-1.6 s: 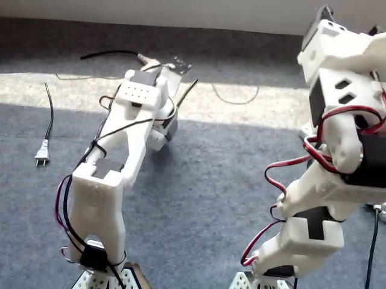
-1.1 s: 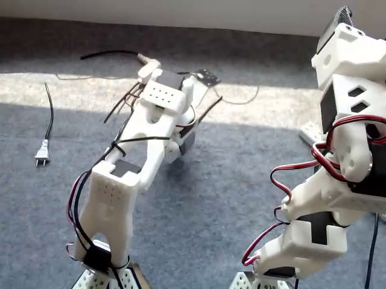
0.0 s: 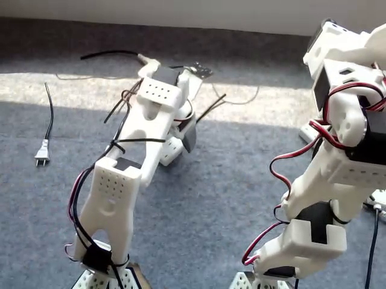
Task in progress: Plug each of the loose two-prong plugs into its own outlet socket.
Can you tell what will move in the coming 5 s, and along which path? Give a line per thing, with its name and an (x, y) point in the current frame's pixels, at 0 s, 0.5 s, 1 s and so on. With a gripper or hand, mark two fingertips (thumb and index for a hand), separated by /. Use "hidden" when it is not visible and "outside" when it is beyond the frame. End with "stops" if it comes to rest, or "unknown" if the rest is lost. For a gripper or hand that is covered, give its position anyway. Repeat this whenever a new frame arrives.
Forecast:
white two-prong plug with black cord: (45, 143) (45, 143) (45, 143) (46, 143) (50, 142) (57, 115) (66, 71) (77, 50) (91, 65) (106, 79) (129, 83)
left gripper: (190, 152)/(165, 141) (141, 153)/(116, 146) (92, 153)/(66, 150) (60, 152)/(38, 151) (52, 148)/(42, 147) (57, 120)/(51, 120) (70, 75)/(64, 77) (82, 52)/(78, 57) (93, 62)/(91, 70) (105, 73)/(104, 83) (128, 75)/(128, 88)
right gripper: (328, 20)/(364, 34) (328, 20)/(363, 34) (327, 21)/(362, 35) (327, 21)/(362, 35) (327, 21)/(362, 35) (325, 23)/(360, 36) (323, 25)/(356, 38) (307, 37)/(336, 47) (274, 65)/(293, 69) (240, 92)/(250, 91) (215, 157)/(219, 152)

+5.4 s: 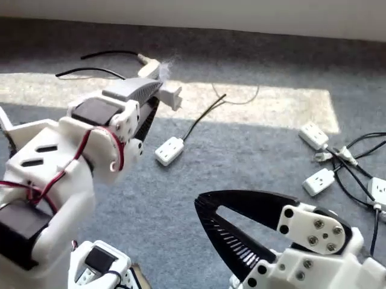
white two-prong plug with black cord: (158, 90) (165, 130) (145, 150) (149, 149) (150, 149) (152, 141) (154, 134) (152, 140) (165, 117) (178, 90) (175, 96)
left gripper: (162, 82)/(159, 96) (169, 121)/(164, 134) (148, 140)/(145, 154) (151, 141)/(149, 155) (152, 141)/(150, 155) (154, 134)/(153, 146) (155, 129)/(154, 140) (149, 140)/(150, 149) (165, 117)/(165, 126) (184, 88)/(184, 94) (166, 100)/(163, 105)
right gripper: (195, 202)/(199, 195) (167, 189)/(170, 182) (173, 176)/(177, 170) (192, 161)/(196, 156) (169, 183)/(172, 177) (163, 167)/(166, 161) (165, 140)/(169, 134) (175, 120)/(179, 114) (204, 106)/(208, 101) (225, 91)/(230, 86) (228, 90)/(233, 85)

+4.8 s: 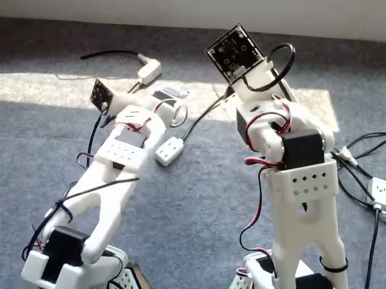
white two-prong plug with black cord: (175, 96) hidden hidden (167, 137) (163, 138) (163, 139) (165, 139) (167, 138) (167, 142) (166, 145) (166, 145)
left gripper: (187, 92)/(185, 96) (134, 113)/(131, 117) (170, 111)/(167, 115) (176, 127)/(171, 128) (166, 139)/(161, 138) (165, 139)/(160, 138) (168, 139)/(163, 138) (170, 138)/(165, 137) (170, 143)/(164, 141) (169, 146)/(164, 144) (169, 146)/(163, 145)

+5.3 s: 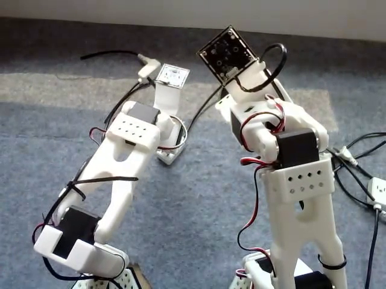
white two-prong plug with black cord: (165, 144) (163, 146) (163, 148) (163, 148) (162, 147) (162, 146) (162, 146) (162, 146) (156, 144) (155, 129) (158, 110)
white outlet socket with black cord: (173, 146) (173, 146) (176, 149) (177, 149) (177, 149) (177, 149) (177, 149) (176, 148) (176, 148) (174, 128) (173, 99)
left gripper: (168, 146)/(162, 144) (166, 147)/(161, 145) (170, 149)/(161, 148) (150, 131)/(140, 130) (113, 98)/(106, 100) (78, 83)/(72, 86) (46, 135)/(41, 136) (57, 147)/(53, 149) (57, 149)/(53, 150) (57, 153)/(53, 155) (58, 160)/(54, 162)
right gripper: (223, 93)/(227, 88) (223, 93)/(227, 88) (222, 91)/(227, 87) (224, 91)/(232, 87) (228, 91)/(241, 89) (224, 95)/(243, 94) (194, 111)/(220, 114) (168, 138)/(192, 148) (168, 143)/(182, 154) (165, 125)/(180, 135) (165, 96)/(178, 107)

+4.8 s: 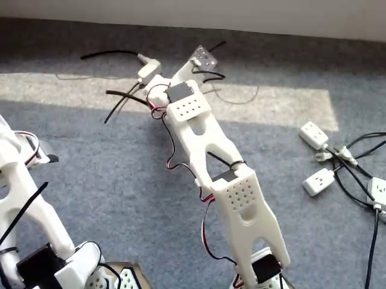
white two-prong plug with black cord: (154, 108) (163, 111) (173, 114) (169, 116) (167, 117) stops
white outlet socket with black cord: (172, 99) (176, 98) (180, 96) (168, 92) (163, 90) (157, 91) stops
left gripper: (59, 158)/(55, 160) (56, 163)/(53, 165) (54, 167)/(51, 169) (54, 167)/(51, 169) (52, 166)/(49, 168) (52, 166)/(49, 167) (52, 166)/(49, 167) (92, 172)/(89, 175) (128, 178)/(125, 180) stops
right gripper: (163, 98)/(178, 107) (168, 93)/(178, 106) (173, 89)/(177, 105) (165, 83)/(176, 100) (168, 60)/(188, 72) (155, 24)/(181, 33) (344, 5)/(385, 29) outside (349, 152)/(364, 165) (324, 164)/(340, 180) (316, 169)/(329, 184)
human hand: outside outside (125, 286)/(105, 282) (104, 286)/(92, 287) outside outside outside outside outside outside outside

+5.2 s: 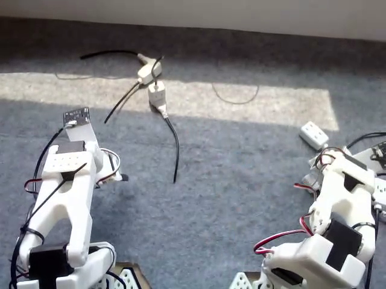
white outlet socket with black cord: (321, 176) (261, 155) (238, 161) (215, 167) (196, 174) (191, 180) (187, 182) (171, 188) (174, 188) stops
right gripper: (315, 170)/(326, 185) (252, 159)/(270, 160) (231, 167)/(248, 165) (209, 175)/(226, 170) (191, 184)/(209, 177) (196, 174)/(227, 169) (206, 163)/(247, 158) (183, 190)/(212, 176) (272, 157)/(323, 155) (343, 201)/(374, 228) (375, 208)/(385, 232)

